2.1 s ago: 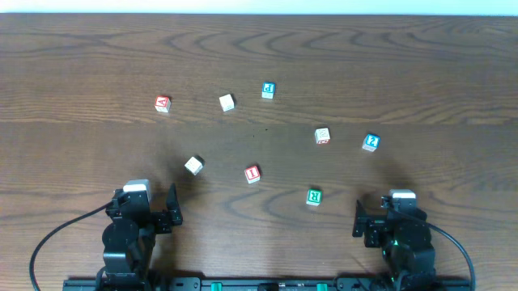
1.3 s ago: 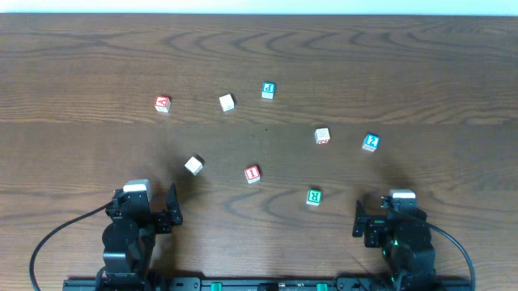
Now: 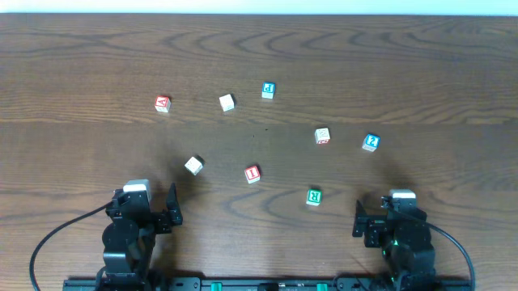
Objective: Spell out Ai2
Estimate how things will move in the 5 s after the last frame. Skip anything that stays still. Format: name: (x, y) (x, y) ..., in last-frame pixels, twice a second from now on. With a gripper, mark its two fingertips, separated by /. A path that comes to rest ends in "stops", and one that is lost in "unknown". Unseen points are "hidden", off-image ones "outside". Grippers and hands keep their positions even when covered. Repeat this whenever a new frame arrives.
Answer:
robot's right gripper: (359, 202)/(401, 202) (355, 185)/(396, 186) (345, 187)/(380, 189) (328, 198)/(359, 192) (325, 196)/(354, 187) (310, 174)/(336, 168) (258, 149)/(290, 139) (232, 161)/(267, 145) (239, 178)/(270, 160) (241, 179)/(269, 161) (240, 187)/(265, 168)

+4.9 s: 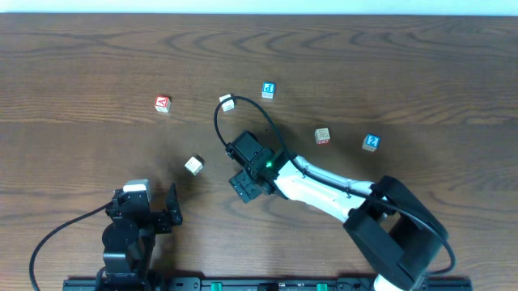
robot's right gripper: (241, 187)/(266, 168) (242, 182)/(260, 168) (245, 180)/(258, 170) (246, 179)/(257, 171) (247, 179)/(257, 171) (248, 144)/(259, 139) (268, 106)/(278, 104) (261, 104)/(270, 103) (262, 117)/(271, 117) (263, 127)/(272, 127) (263, 119)/(272, 119)

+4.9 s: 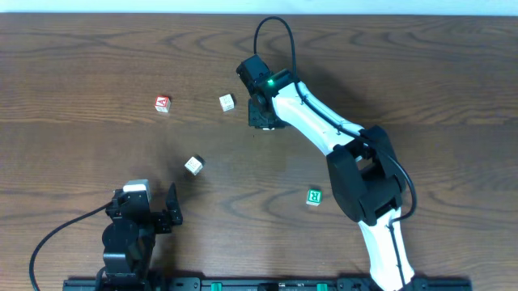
robot's right gripper: (265, 121)/(274, 121) (259, 121)/(268, 121) (260, 121)/(269, 120) (255, 120)/(264, 120) (263, 127)/(272, 127) (264, 126)/(272, 126) (264, 126)/(273, 127) (263, 128)/(276, 128) (258, 125)/(278, 126) (291, 99)/(296, 99) (357, 114)/(370, 118)

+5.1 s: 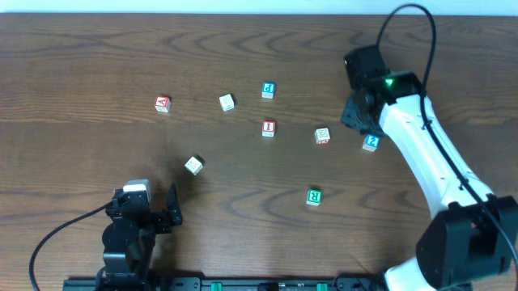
robot's right gripper: (361, 121)/(375, 126) (362, 150)/(380, 159) (368, 134)/(387, 142) (366, 128)/(384, 137) (362, 136)/(379, 143) (367, 138)/(375, 142) (364, 135)/(372, 139) (337, 96)/(347, 99) (291, 107)/(300, 108) (289, 117)/(298, 119) (286, 121)/(295, 122)

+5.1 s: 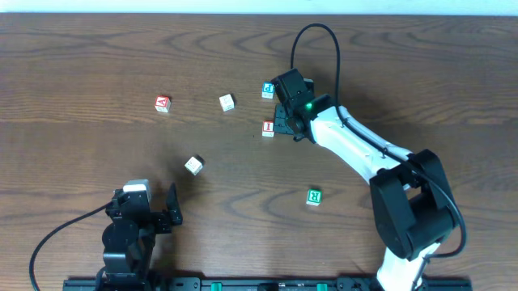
robot's right gripper: (285, 121)/(294, 122) (283, 122)/(292, 123) (282, 124)/(291, 125) (280, 127)/(288, 127) (278, 128)/(291, 128) (276, 126)/(292, 127) (275, 120)/(292, 121) (279, 108)/(295, 109) (271, 100)/(271, 100) (248, 119)/(248, 119) (251, 125)/(251, 125)

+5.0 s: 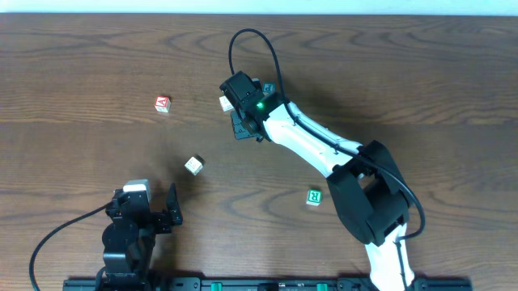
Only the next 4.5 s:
robot's right gripper: (251, 125)/(251, 125) (253, 126)/(253, 126) (257, 127)/(257, 127) (261, 126)/(261, 126) (261, 124)/(261, 124) (263, 122)/(263, 122) (267, 119)/(267, 119) (263, 102)/(263, 102) (283, 94)/(283, 94) (280, 106)/(280, 106)

